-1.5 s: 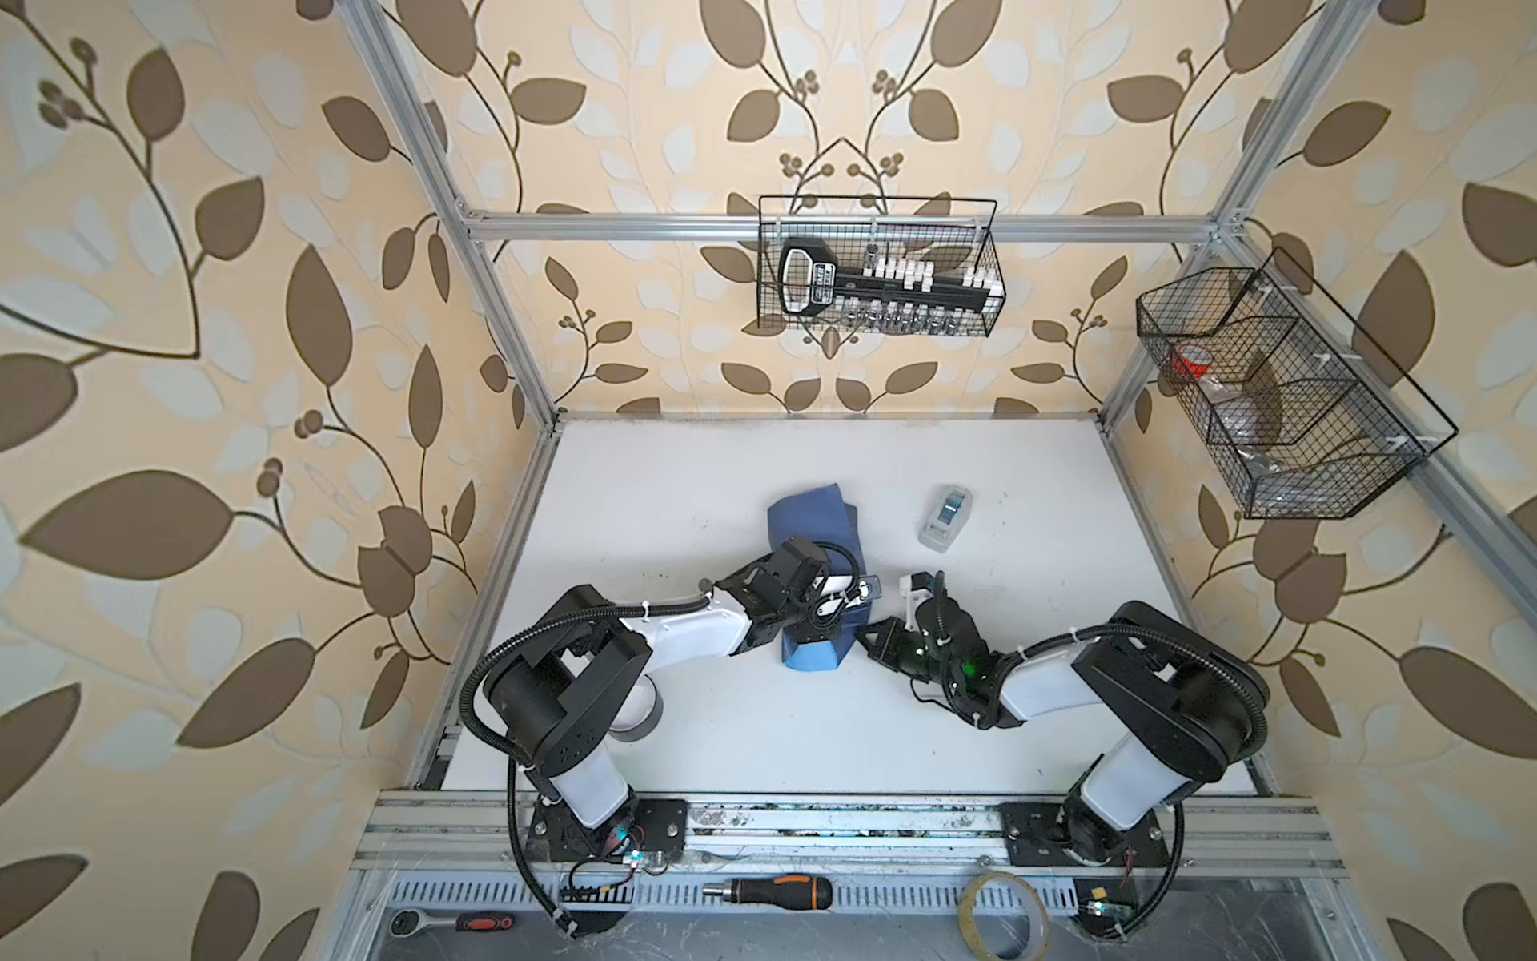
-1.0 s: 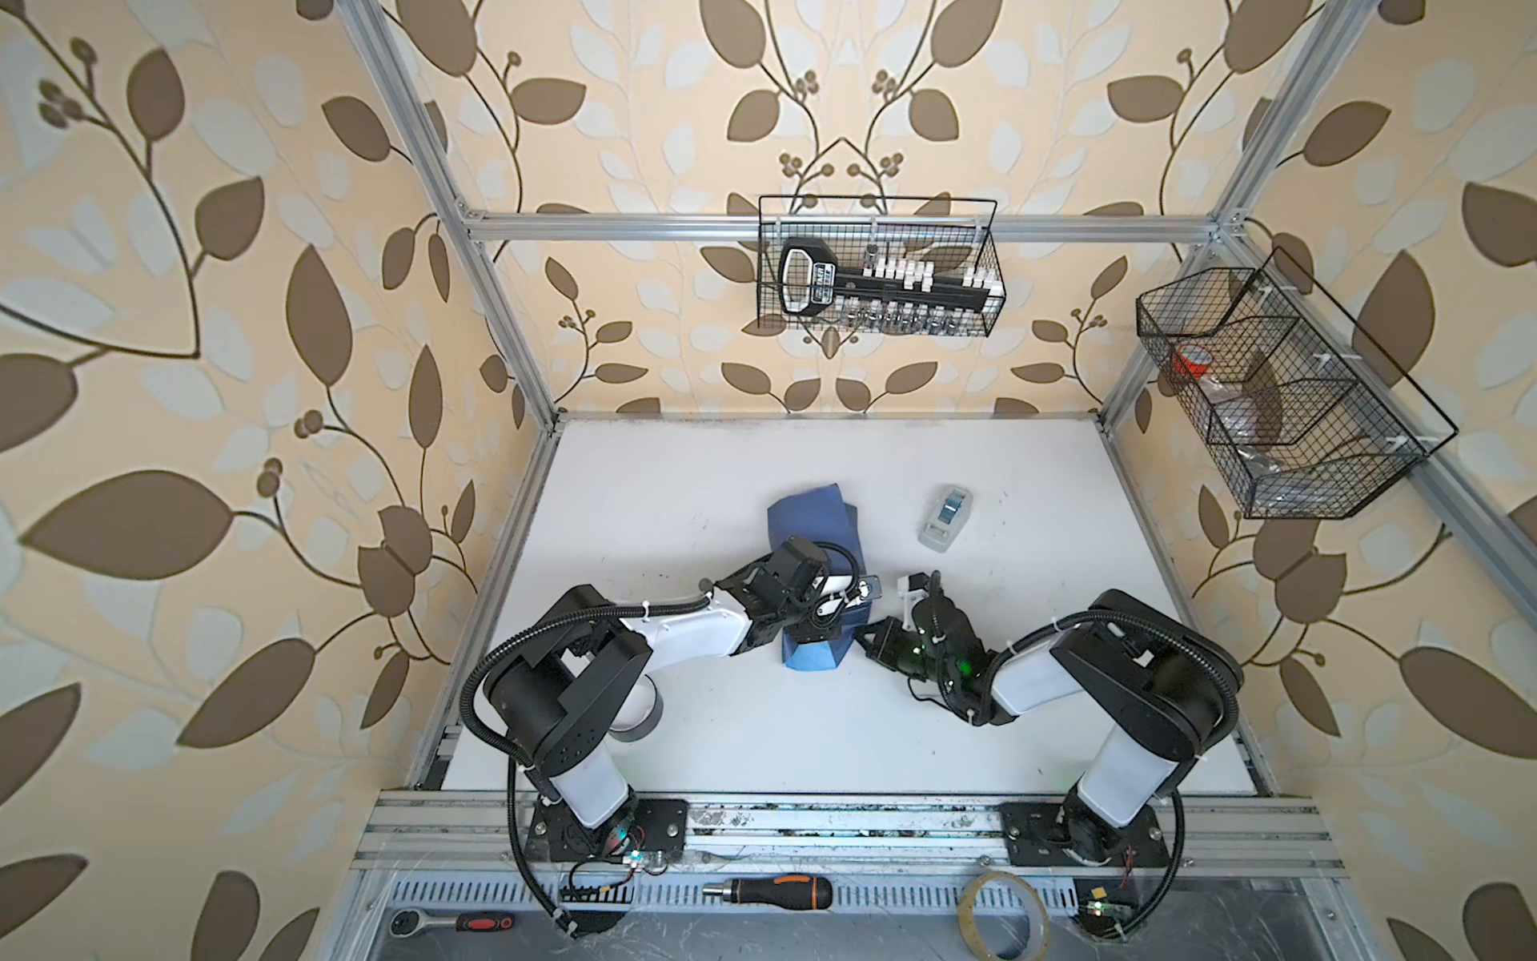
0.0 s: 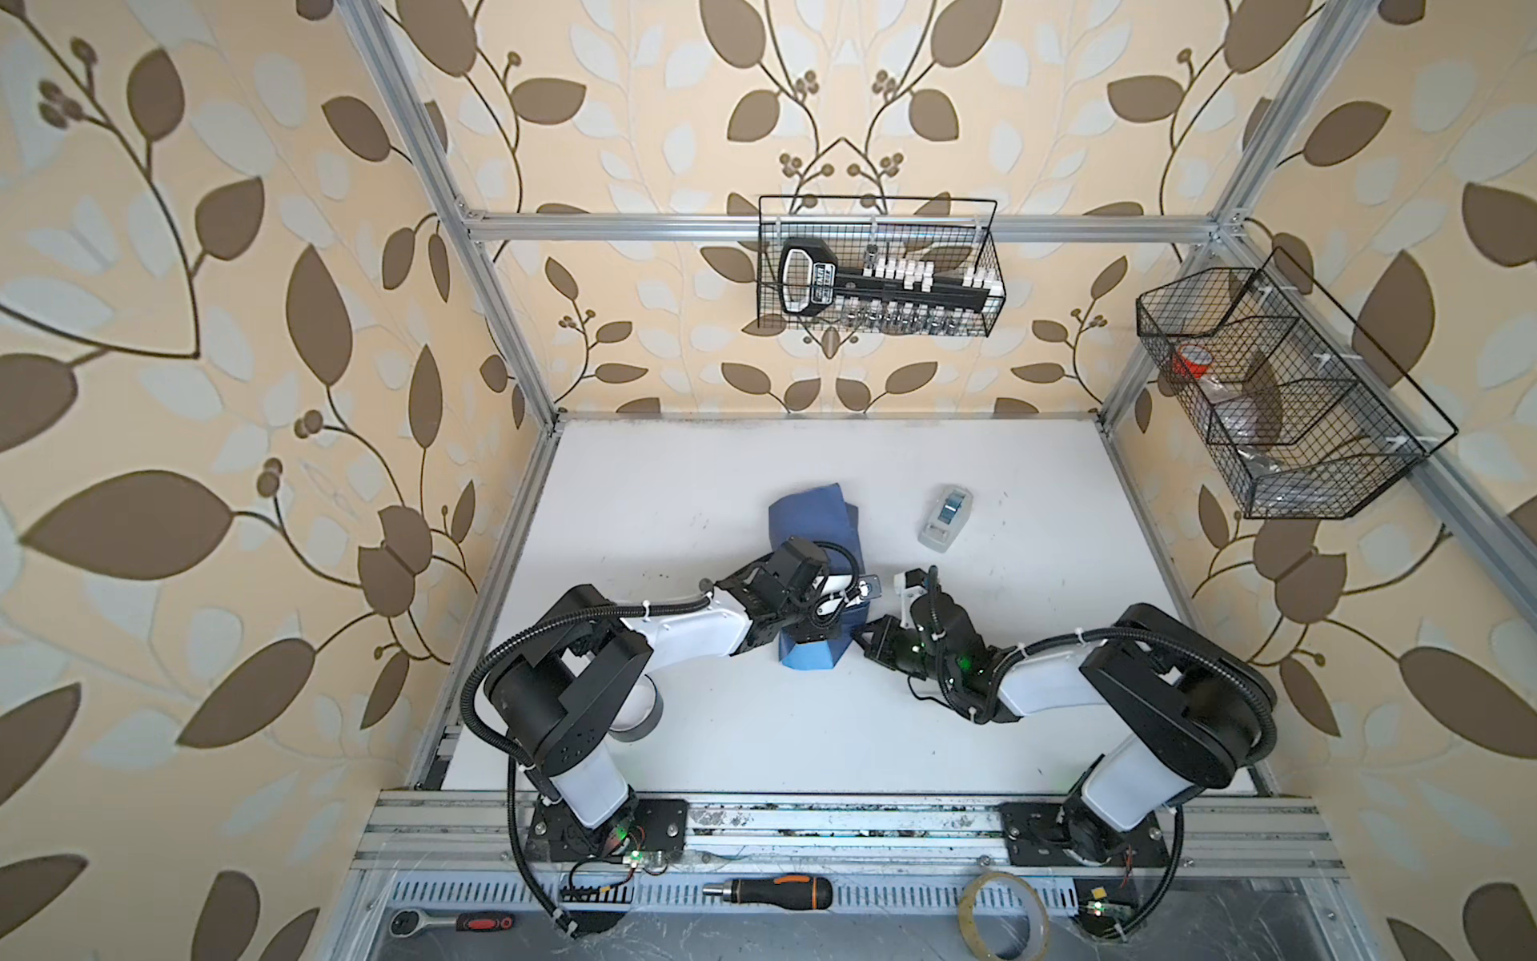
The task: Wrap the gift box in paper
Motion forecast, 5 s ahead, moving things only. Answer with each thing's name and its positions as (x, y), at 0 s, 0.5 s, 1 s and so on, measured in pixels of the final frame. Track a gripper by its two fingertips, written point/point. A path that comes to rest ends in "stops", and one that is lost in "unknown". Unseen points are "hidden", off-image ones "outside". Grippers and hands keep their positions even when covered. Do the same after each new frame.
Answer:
left gripper: (831, 629)/(831, 601) (831, 629)/(831, 601) (831, 629)/(831, 601) (831, 635)/(831, 604) (817, 641)/(823, 617) (807, 606)/(810, 587) (800, 579)/(800, 563) (795, 579)/(795, 565) (790, 602)/(790, 589) (785, 625)/(785, 613) (780, 649)/(780, 637)
right gripper: (853, 634)/(855, 629) (842, 647)/(844, 641) (831, 660)/(833, 653) (863, 642)/(865, 635) (879, 598)/(882, 591) (859, 584)/(860, 576) (845, 588)/(845, 577) (850, 603)/(850, 591) (843, 604)/(840, 591) (836, 605)/(829, 591) (829, 605)/(819, 591)

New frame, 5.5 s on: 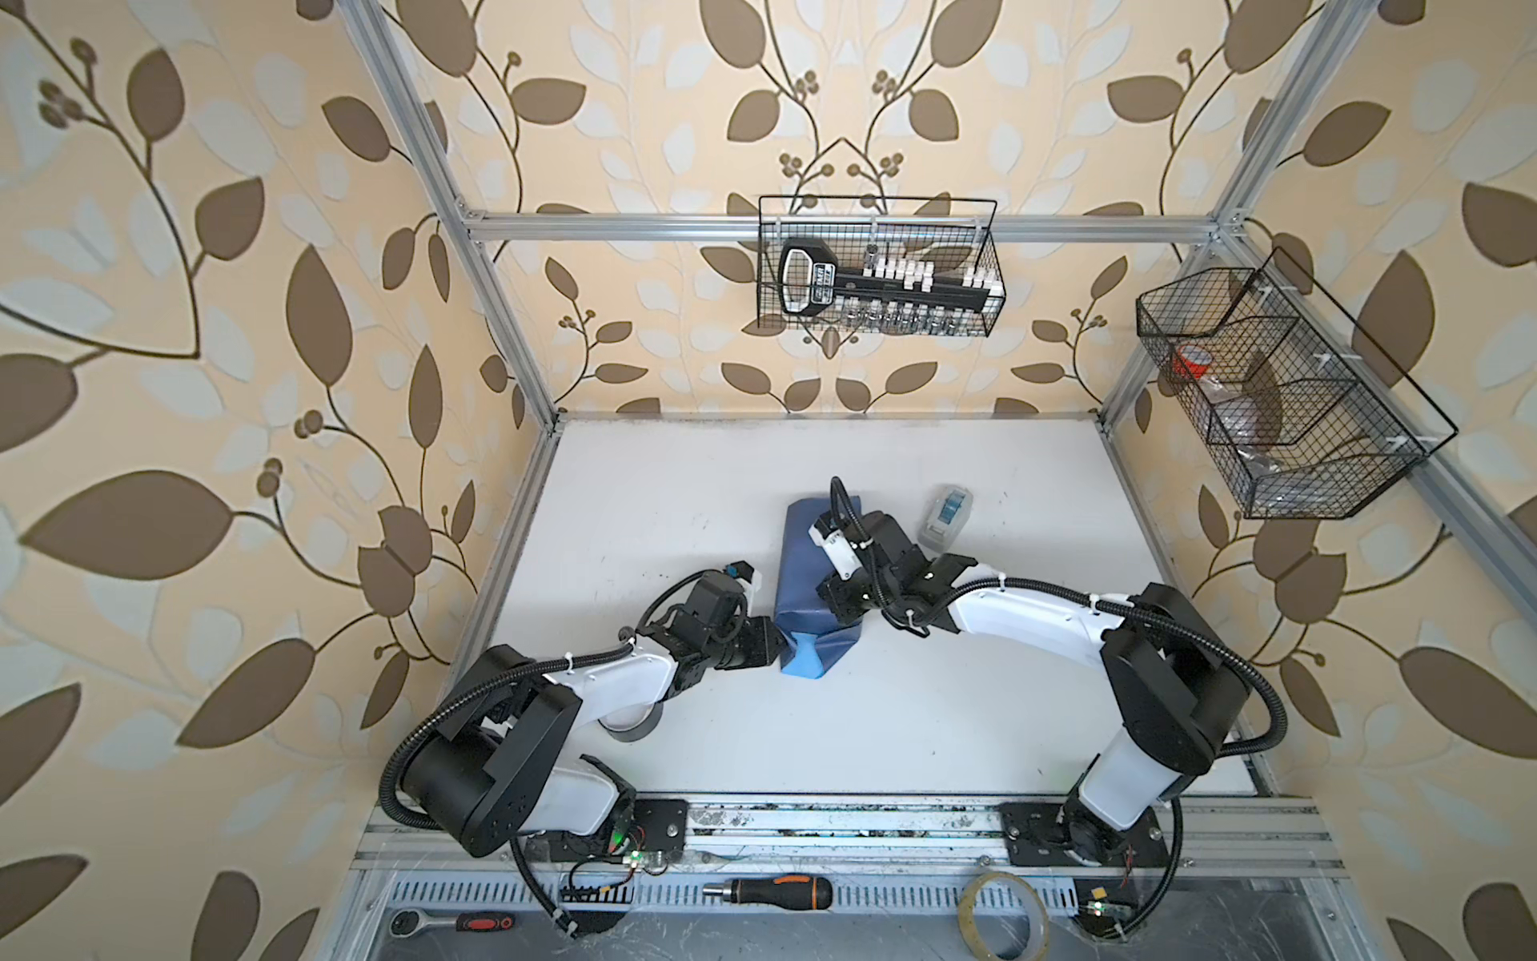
left gripper: (790, 646)/(790, 637) (797, 643)/(797, 633) (804, 641)/(804, 632) (804, 641)/(804, 632) (803, 643)/(803, 634) (798, 650)/(798, 640) (797, 656)/(797, 646) (804, 670)/(804, 661) (814, 680)/(814, 670) (812, 676)/(812, 666) (804, 662)/(804, 652)

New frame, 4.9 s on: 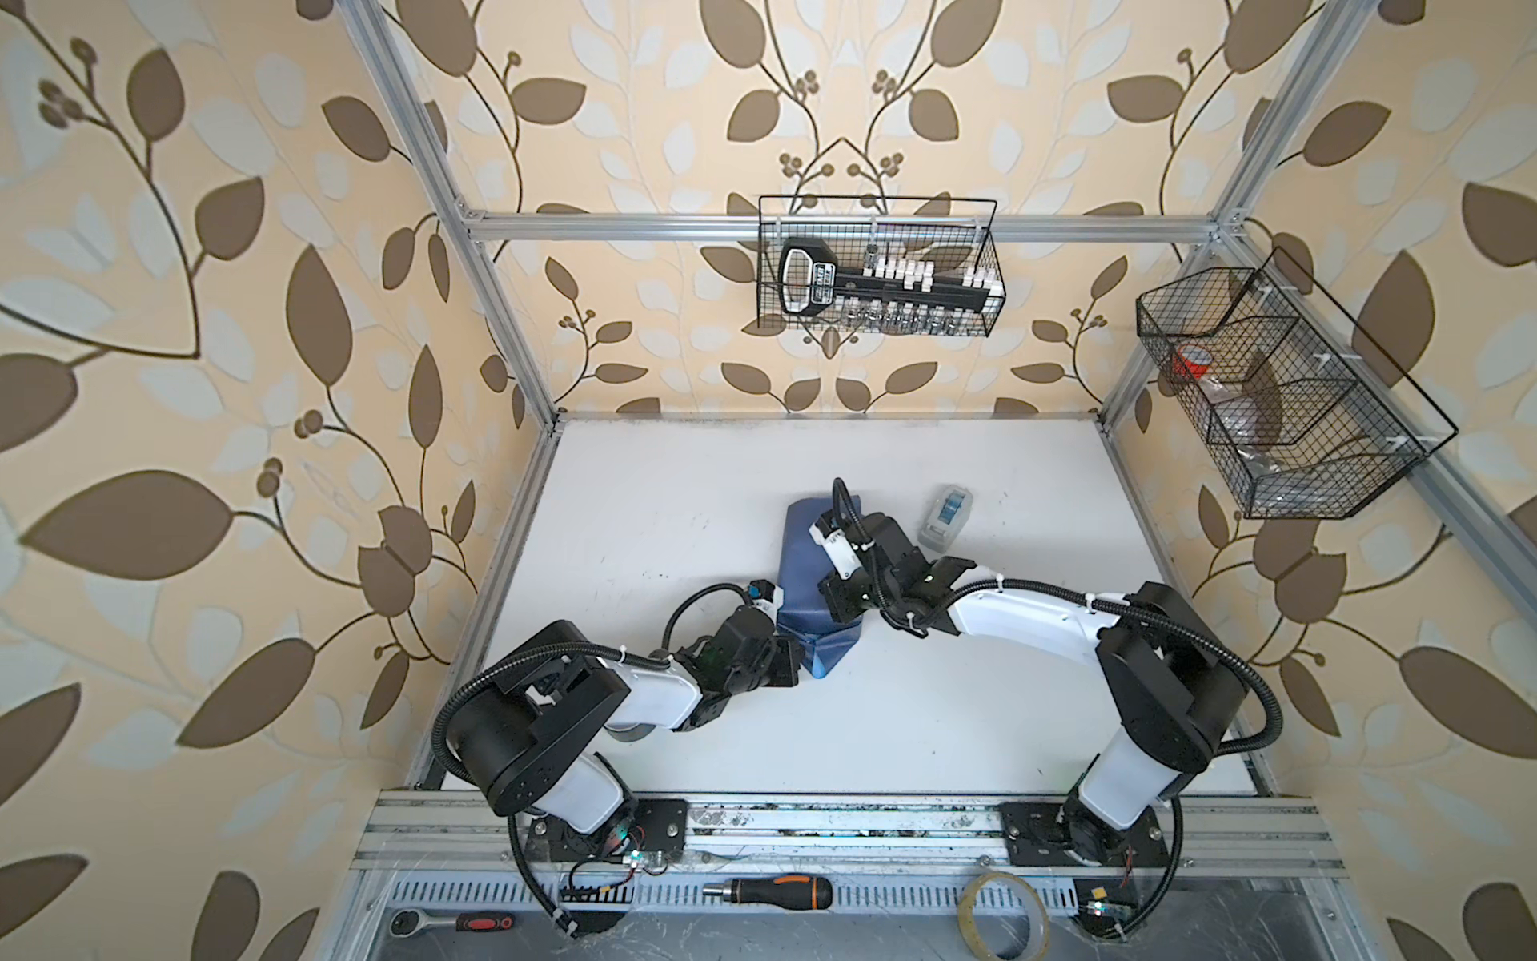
left gripper: (804, 661)/(804, 651) (804, 667)/(804, 658) (805, 674)/(805, 665) (810, 681)/(810, 672) (813, 685)/(813, 675) (808, 674)/(808, 664) (804, 662)/(804, 653) (798, 654)/(798, 644) (789, 659)/(789, 647) (784, 637)/(784, 625) (778, 599)/(778, 587)
right gripper: (829, 605)/(819, 591) (829, 605)/(819, 591) (829, 605)/(819, 591) (829, 605)/(819, 591) (829, 605)/(819, 591) (829, 605)/(819, 591) (829, 605)/(819, 591) (828, 605)/(818, 590) (823, 602)/(814, 587) (847, 653)/(839, 637) (866, 664)/(860, 649)

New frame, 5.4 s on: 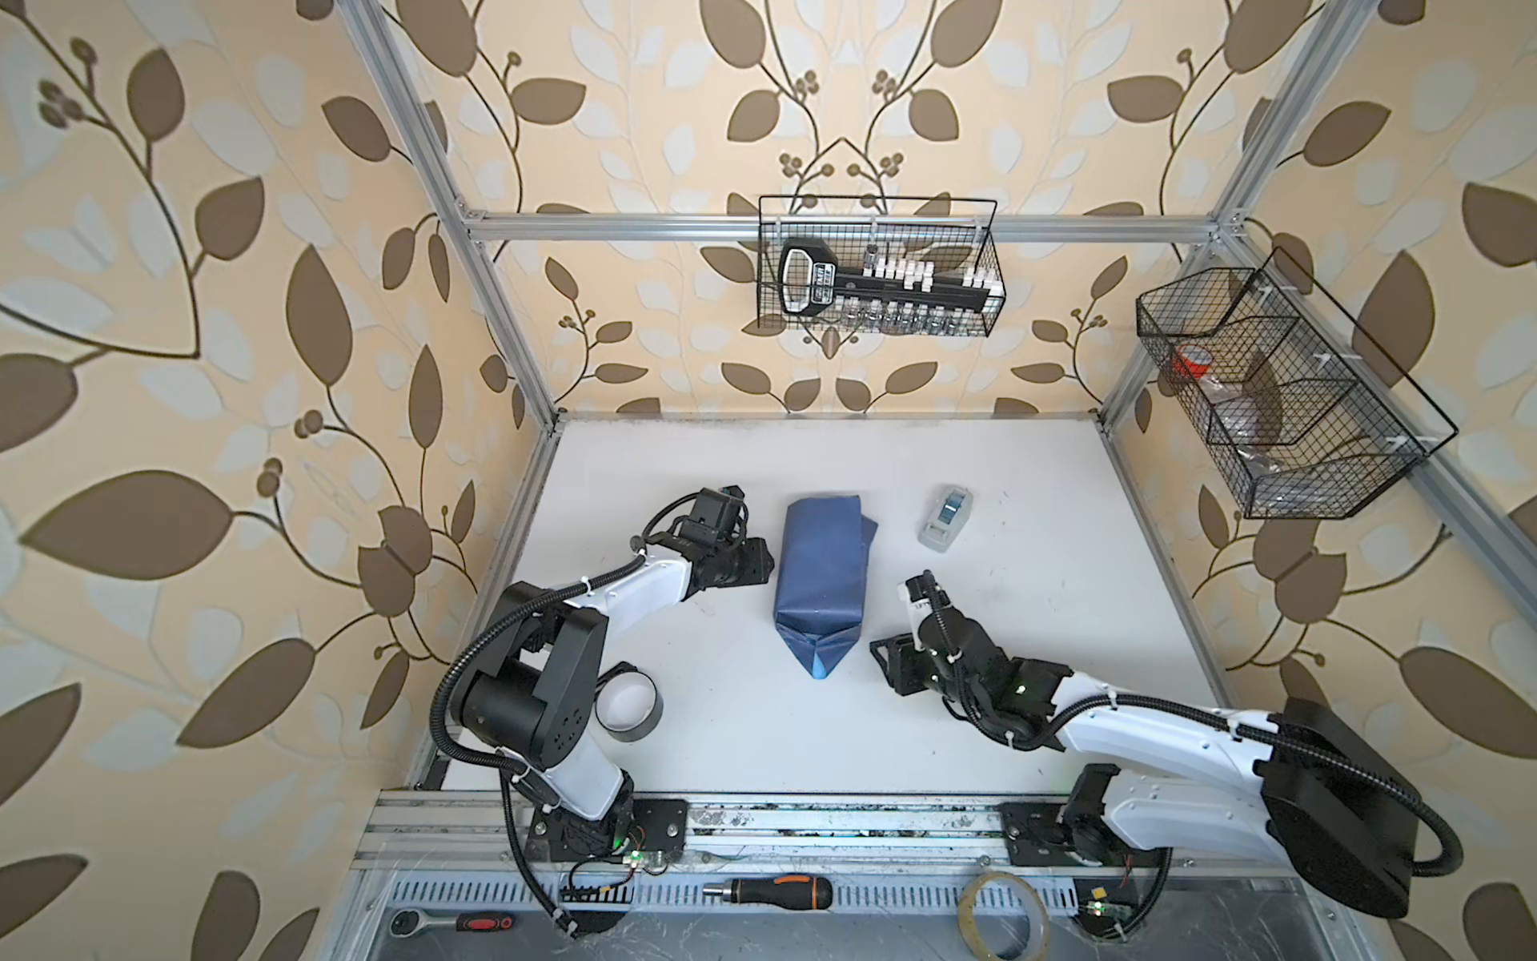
left gripper: (773, 569)/(773, 557) (771, 584)/(771, 572) (769, 598)/(769, 586) (765, 612)/(767, 598) (770, 640)/(780, 624) (783, 665)/(796, 647) (795, 684)/(805, 658) (804, 697)/(807, 658) (809, 694)/(814, 649) stops
right gripper: (877, 658)/(872, 644) (858, 675)/(853, 660) (839, 691)/(835, 677) (834, 692)/(831, 676) (833, 692)/(831, 675) (833, 689)/(832, 672) (836, 686)/(836, 669) (843, 682)/(843, 665) stops

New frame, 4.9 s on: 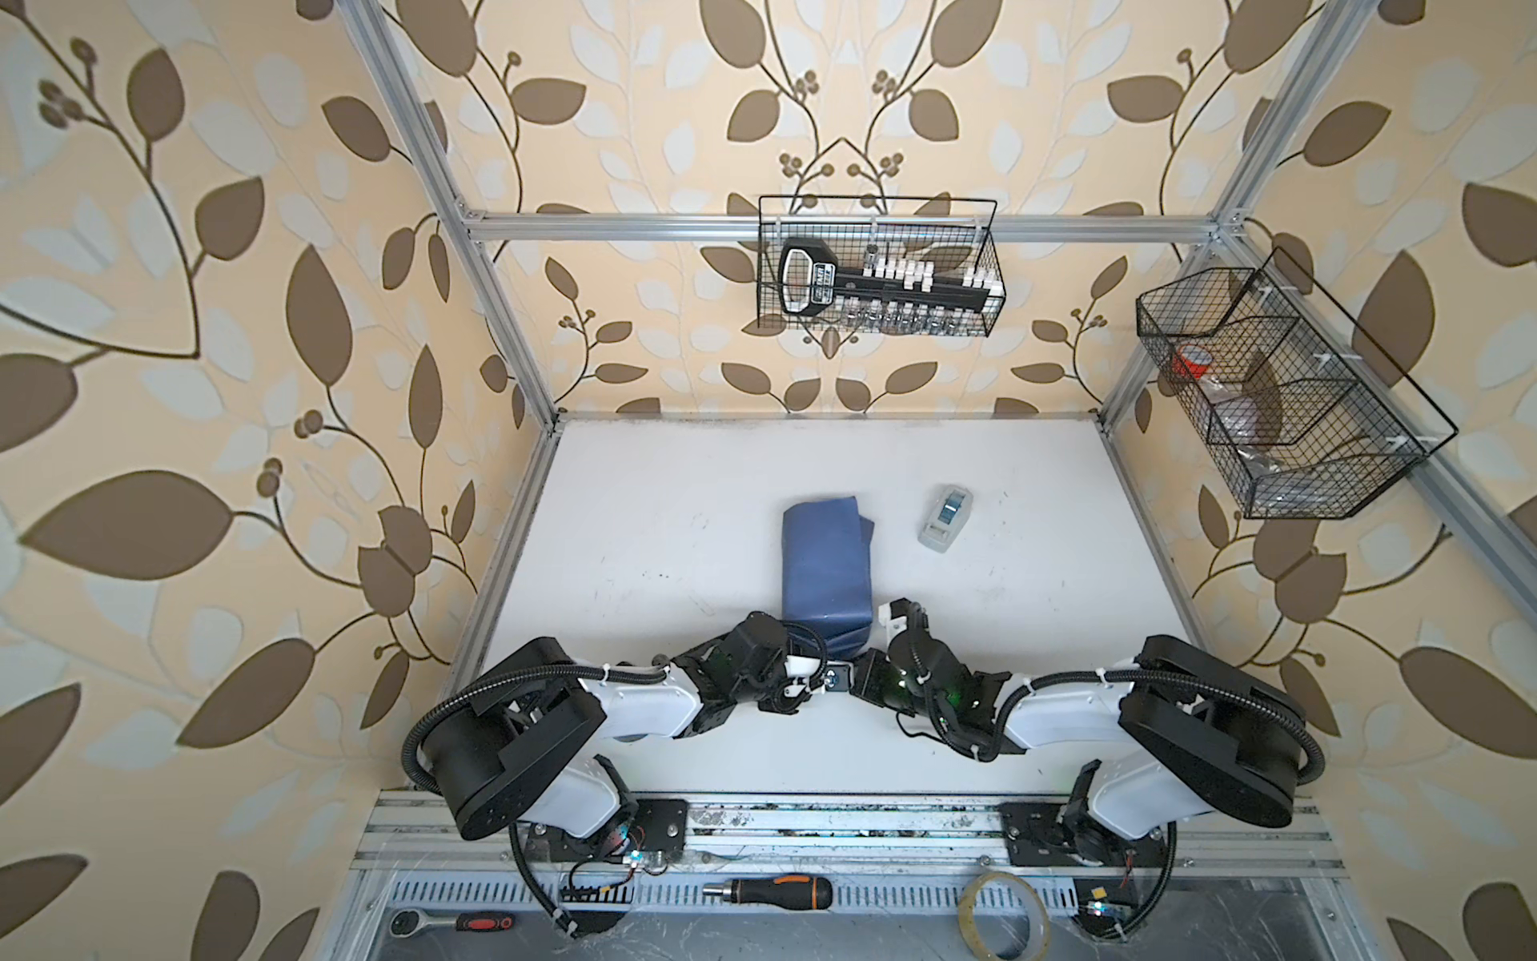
right gripper: (848, 675)/(850, 663) (848, 675)/(850, 663) (848, 673)/(850, 661) (846, 670)/(848, 661) (848, 670)/(850, 661) (855, 668)/(857, 658) (870, 624)/(872, 616) (852, 595)/(854, 586) stops

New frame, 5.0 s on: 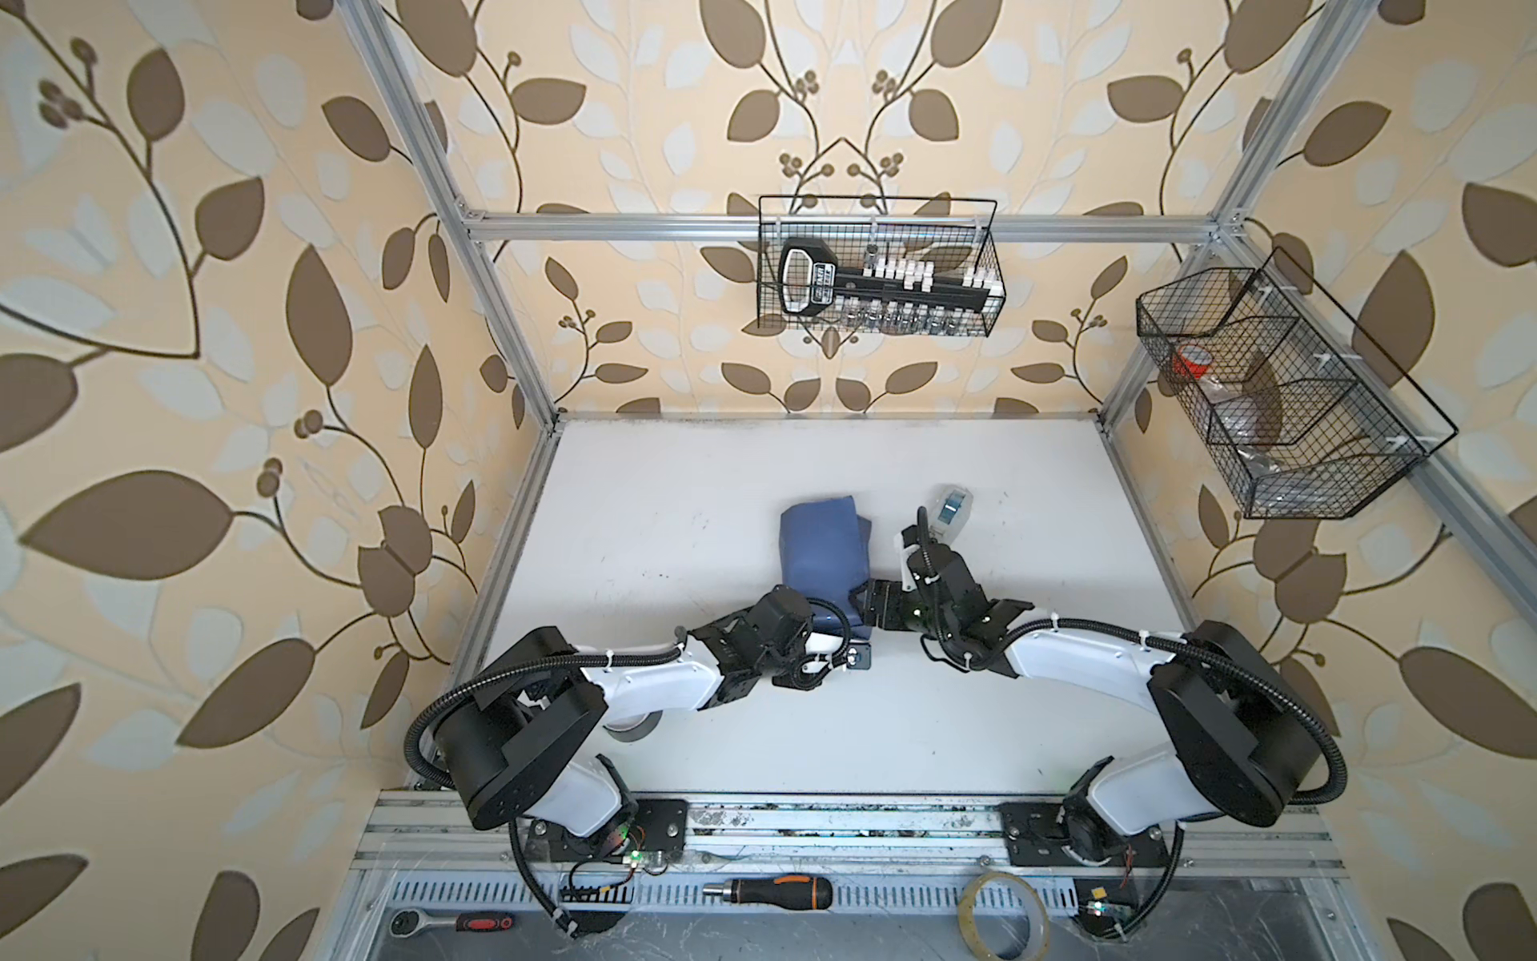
right gripper: (850, 603)/(850, 593) (850, 603)/(850, 593) (853, 603)/(853, 593) (859, 606)/(859, 596) (861, 629)/(859, 617) (860, 663)/(854, 647) (862, 670)/(855, 653) (863, 666)/(855, 649) (865, 657)/(858, 641) stops

